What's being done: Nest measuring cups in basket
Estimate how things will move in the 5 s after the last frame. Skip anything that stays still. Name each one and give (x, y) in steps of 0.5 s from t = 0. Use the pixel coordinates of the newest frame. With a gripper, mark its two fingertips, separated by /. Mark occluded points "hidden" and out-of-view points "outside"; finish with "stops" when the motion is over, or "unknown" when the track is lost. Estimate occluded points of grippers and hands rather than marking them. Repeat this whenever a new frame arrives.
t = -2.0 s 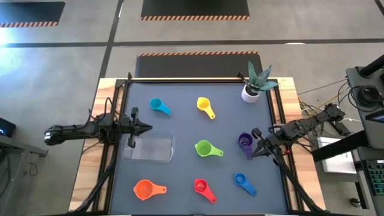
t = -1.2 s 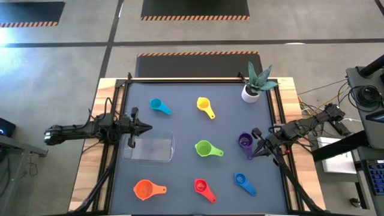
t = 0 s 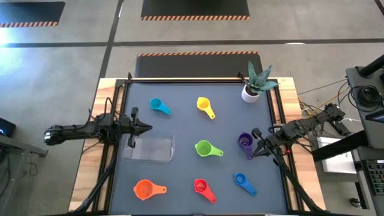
green measuring cup: (208, 149) (208, 149) (208, 149) (208, 149) (208, 149) (208, 149) (208, 149) (206, 150) (204, 150) (195, 156) (156, 178)
robot's left gripper: (152, 127)/(152, 128) (152, 127)/(152, 128) (151, 127)/(151, 127) (152, 122)/(152, 123) (171, 124)/(170, 131) (187, 135)/(184, 143) (200, 155)/(197, 162) (205, 154)/(202, 160) (204, 155)/(203, 158) (191, 160)/(191, 160) (151, 187)/(151, 187)

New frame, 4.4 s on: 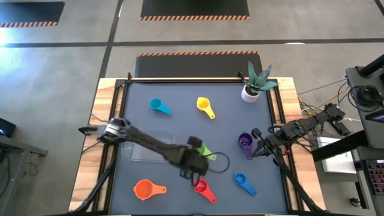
green measuring cup: (202, 151) (164, 173) (150, 183) (148, 185) (148, 188) stops
robot's left gripper: (195, 156)/(195, 157) (158, 184)/(158, 184) (145, 191)/(145, 191) (145, 193)/(145, 194) (145, 195)/(146, 201) (148, 193)/(148, 203) (151, 192)/(150, 199) (150, 174)/(147, 181) (148, 175)/(145, 182) (150, 175)/(147, 182) (152, 169)/(151, 176)
robot's right gripper: (250, 158)/(250, 158) (250, 158)/(250, 158) (250, 158)/(250, 158) (250, 158)/(250, 158) (250, 158)/(250, 158) (250, 158)/(250, 158) (250, 158)/(250, 158) (251, 159)/(251, 159) (250, 148)/(250, 148) (260, 141)/(260, 141) (251, 113)/(251, 113)

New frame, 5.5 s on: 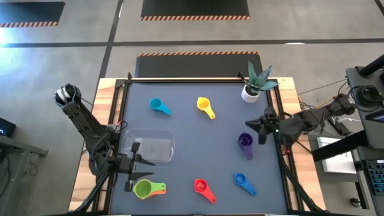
purple measuring cup: (246, 144) (246, 144) (246, 144) (246, 144) (233, 143) (216, 141) (202, 138) (193, 136) (185, 133) stops
robot's left gripper: (155, 166)/(154, 173) (156, 167)/(155, 173) (156, 167)/(155, 174) (156, 167)/(155, 173) (156, 167)/(155, 173) (156, 153)/(156, 160) (160, 137)/(164, 149) (164, 130)/(170, 141) (174, 127)/(182, 138) (180, 130)/(183, 134) (179, 130)/(179, 130)
robot's right gripper: (242, 126)/(242, 126) (246, 142)/(249, 138) (248, 141)/(254, 136) (248, 141)/(252, 139) (242, 139)/(242, 139) (219, 133)/(219, 133) (200, 126)/(200, 126) (190, 126)/(190, 126) stops

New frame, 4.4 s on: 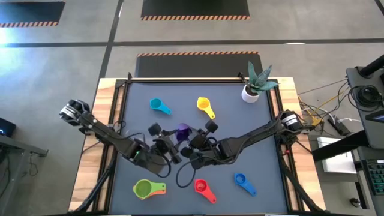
purple measuring cup: (185, 134) (185, 133) (175, 131) (158, 168) (154, 177) (149, 187) (145, 192) stops
robot's left gripper: (180, 130)/(184, 136) (180, 130)/(180, 130) (171, 130)/(171, 130) (151, 162)/(151, 162) (146, 184)/(146, 184) (142, 189)/(142, 189) (143, 184)/(143, 184) (142, 182)/(143, 186) (139, 175)/(141, 182) (141, 186)/(141, 194) (145, 183)/(145, 183)
robot's right gripper: (188, 126)/(188, 126) (188, 126)/(188, 126) (187, 137)/(191, 131) (202, 140)/(208, 133) (203, 142)/(208, 135) (200, 149)/(205, 142) (199, 153)/(203, 146) stops

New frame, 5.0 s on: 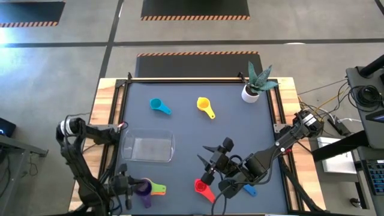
green measuring cup: (148, 188) (148, 188) (148, 188) (149, 186) (150, 182) (150, 182) (150, 182) (148, 181) (146, 180) (151, 182) (162, 185)
orange measuring cup: (148, 190) (148, 190) (148, 190) (149, 188) (151, 184) (151, 184) (151, 184) (149, 183) (147, 182) (152, 183) (163, 186)
purple measuring cup: (144, 191) (144, 191) (144, 191) (146, 191) (151, 188) (151, 188) (151, 188) (148, 187) (147, 186) (153, 187) (162, 191)
robot's left gripper: (145, 183)/(145, 183) (145, 184)/(145, 184) (139, 215)/(139, 215) (147, 207)/(147, 207) (154, 198)/(154, 198) (149, 201)/(149, 201) (146, 190)/(148, 202) (142, 185)/(144, 197) (143, 190)/(143, 191) (148, 199)/(148, 200) (161, 198)/(161, 199)
robot's right gripper: (198, 154)/(202, 147) (198, 154)/(202, 147) (198, 154)/(202, 147) (198, 154)/(202, 147) (198, 158)/(202, 150) (185, 175)/(186, 171) (184, 171)/(184, 168) stops

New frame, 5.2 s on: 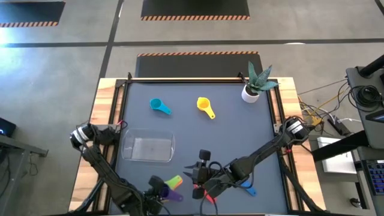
green measuring cup: (166, 187) (164, 188) (164, 188) (164, 188) (163, 188) (161, 185) (161, 185) (161, 185) (160, 185) stops
orange measuring cup: (167, 188) (165, 189) (164, 190) (164, 190) (164, 189) (162, 187) (162, 187) (162, 186) (161, 186) stops
purple measuring cup: (166, 193) (165, 193) (164, 194) (164, 194) (164, 193) (161, 189) (161, 188) (161, 188) (160, 187) (159, 184) (159, 183)
robot's left gripper: (162, 200)/(161, 201) (162, 197)/(159, 204) (165, 200)/(162, 209) (169, 212)/(168, 214) (173, 207)/(173, 207) (174, 200)/(174, 200) (174, 198)/(174, 198) (173, 200)/(173, 200) (173, 196)/(173, 196) (173, 192)/(173, 192) (168, 208)/(168, 208)
robot's right gripper: (184, 171)/(184, 168) (184, 171)/(184, 168) (183, 176)/(184, 173) (181, 172)/(181, 172) (177, 173)/(177, 173) (177, 179)/(177, 179) (181, 182)/(181, 182) (177, 172)/(177, 172) (174, 176)/(174, 176) (175, 181)/(175, 181) (175, 173)/(175, 173)

